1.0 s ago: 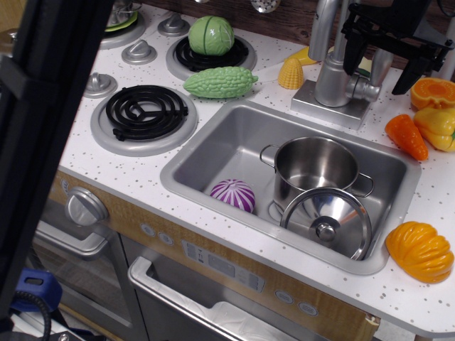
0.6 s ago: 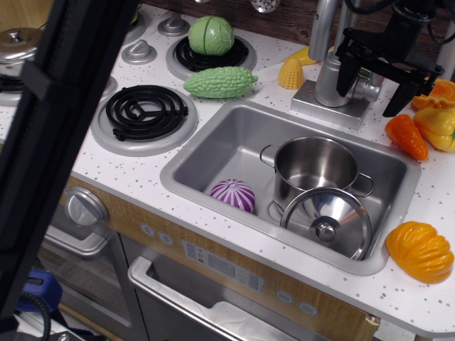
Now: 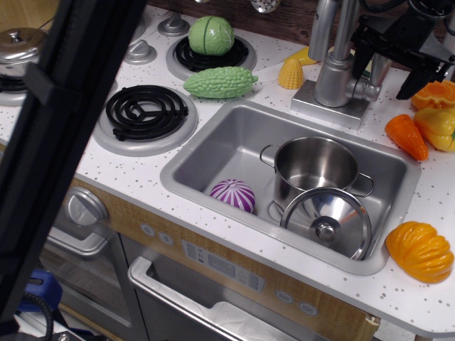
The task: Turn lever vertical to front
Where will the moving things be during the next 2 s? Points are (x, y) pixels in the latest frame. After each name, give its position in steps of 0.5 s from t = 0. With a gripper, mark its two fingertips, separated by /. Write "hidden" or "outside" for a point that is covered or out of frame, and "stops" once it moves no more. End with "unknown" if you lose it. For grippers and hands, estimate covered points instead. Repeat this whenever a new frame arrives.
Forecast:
silver faucet lever: (375, 72) (375, 72) (375, 72) (373, 77) (371, 82)
black robot gripper: (356, 78)/(400, 99) (367, 59)/(411, 80) (363, 49)/(403, 70) (363, 61)/(396, 76) (363, 72)/(388, 82)

